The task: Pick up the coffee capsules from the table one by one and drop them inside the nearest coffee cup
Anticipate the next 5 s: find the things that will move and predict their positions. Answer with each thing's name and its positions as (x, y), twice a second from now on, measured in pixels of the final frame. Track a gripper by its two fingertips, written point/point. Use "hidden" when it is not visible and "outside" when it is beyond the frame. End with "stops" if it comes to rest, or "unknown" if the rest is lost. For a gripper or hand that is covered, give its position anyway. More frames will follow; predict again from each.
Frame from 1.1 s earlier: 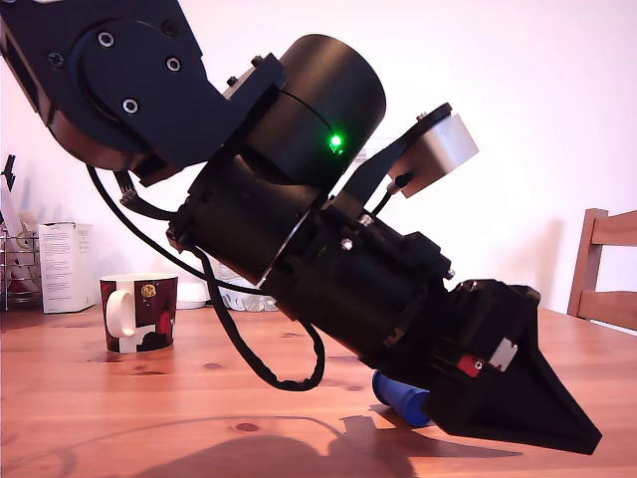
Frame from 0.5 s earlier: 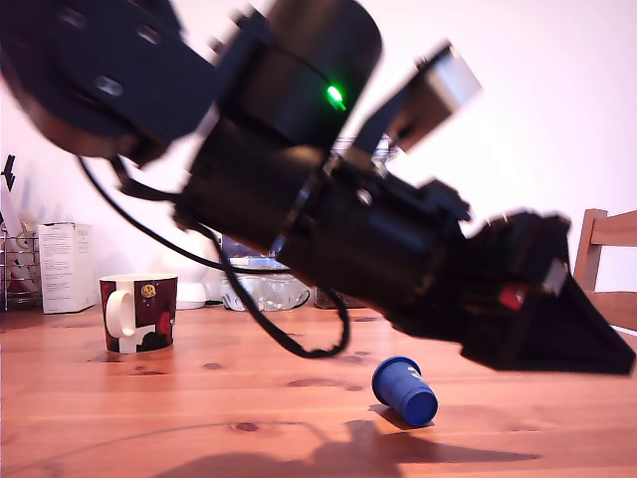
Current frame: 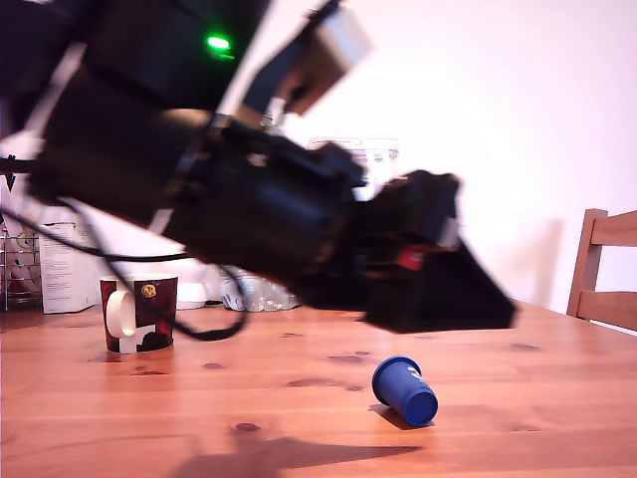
black robot gripper: (510, 318)/(514, 319) (439, 334)/(444, 336) (423, 345)/(428, 347) (394, 327)/(431, 317) (365, 302)/(436, 279) (380, 291)/(441, 264) (382, 314)/(454, 283) (374, 354)/(455, 322) (371, 394)/(454, 364) (371, 407)/(452, 379) (376, 413)/(445, 390)

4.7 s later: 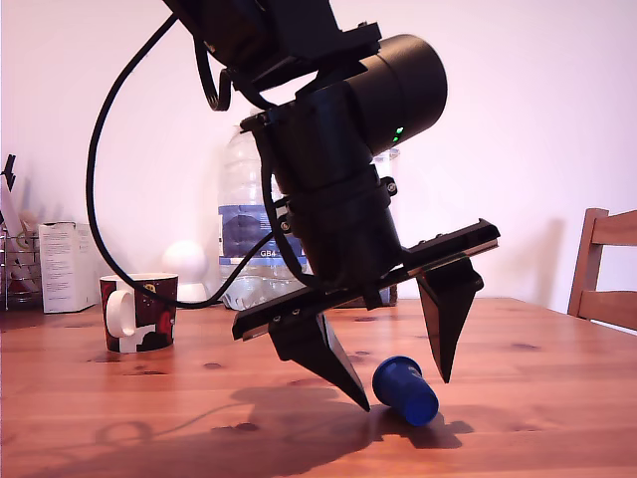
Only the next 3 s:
blue coffee capsule: (405, 391) (405, 391) (406, 390) (407, 389) (405, 288) (369, 199) (235, 168)
black robot gripper: (368, 410)/(447, 382) (381, 415)/(444, 395) (394, 417)/(436, 402) (392, 414)/(435, 405) (389, 308)/(427, 301) (353, 214)/(387, 210) (219, 183)/(249, 179)

